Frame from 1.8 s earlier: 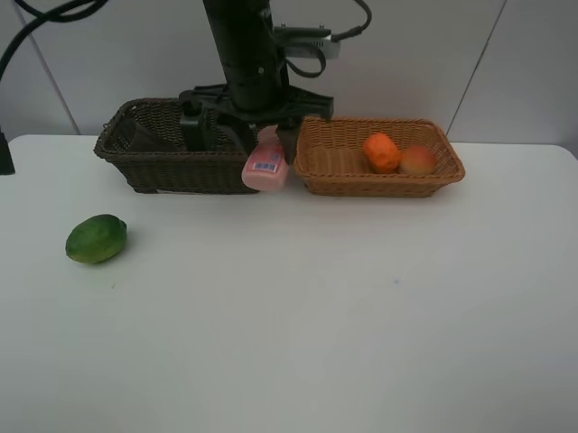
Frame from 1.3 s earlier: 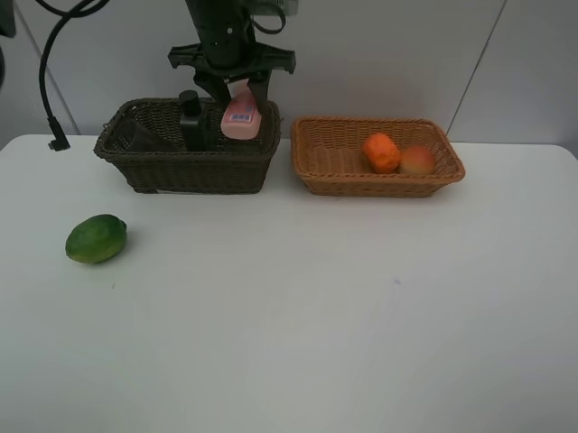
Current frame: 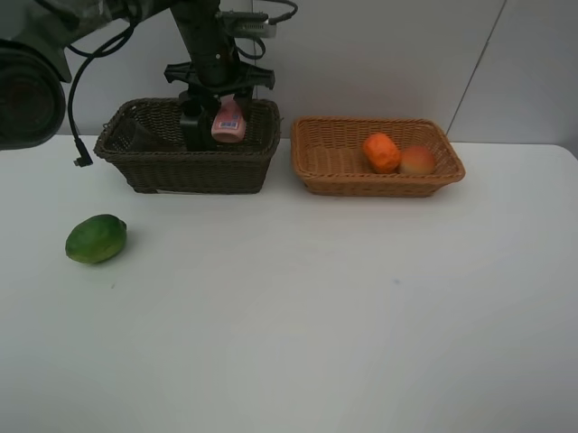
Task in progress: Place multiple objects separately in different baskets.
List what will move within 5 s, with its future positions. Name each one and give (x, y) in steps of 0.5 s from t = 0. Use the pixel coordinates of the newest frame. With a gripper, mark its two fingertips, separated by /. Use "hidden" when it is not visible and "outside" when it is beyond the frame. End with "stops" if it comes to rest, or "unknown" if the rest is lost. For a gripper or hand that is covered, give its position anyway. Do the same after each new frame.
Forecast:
pink bottle: (229, 121) (237, 151) stops
black robot gripper: (213, 115)/(247, 119) (207, 112)/(251, 115) (218, 109)/(258, 111) (232, 75)/(276, 84) (166, 86)/(213, 105) (52, 158)/(101, 179) (48, 185)/(91, 208) (55, 200)/(95, 220) (63, 214)/(99, 231) (67, 219)/(105, 236) (73, 226)/(109, 243)

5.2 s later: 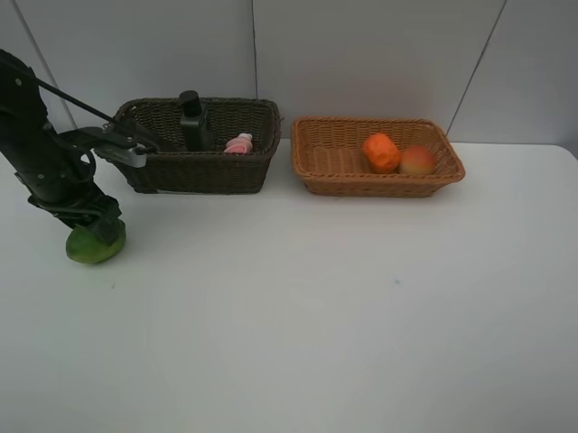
green lime: (96, 240) (94, 242) (92, 244) (91, 241) (90, 232) (103, 204) (190, 128) (294, 104) (319, 113) (329, 122) (329, 150)
black robot gripper: (74, 228)/(110, 245) (75, 234)/(111, 252) (77, 240)/(111, 259) (77, 240)/(112, 259) (77, 230)/(113, 249) (90, 203)/(126, 223) (176, 127)/(213, 145) (282, 104)/(315, 119) (310, 113)/(339, 126) (320, 122)/(349, 133) (320, 120)/(354, 133)

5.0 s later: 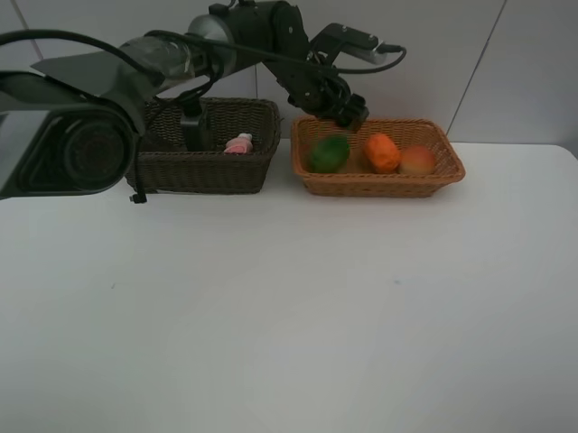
green lime: (329, 154) (330, 152) (342, 147) (336, 148) stops
black robot gripper: (320, 119)/(355, 133) (323, 121)/(358, 136) (302, 118)/(340, 141) (232, 65)/(280, 93) (111, 43)/(161, 72) outside outside outside outside outside outside

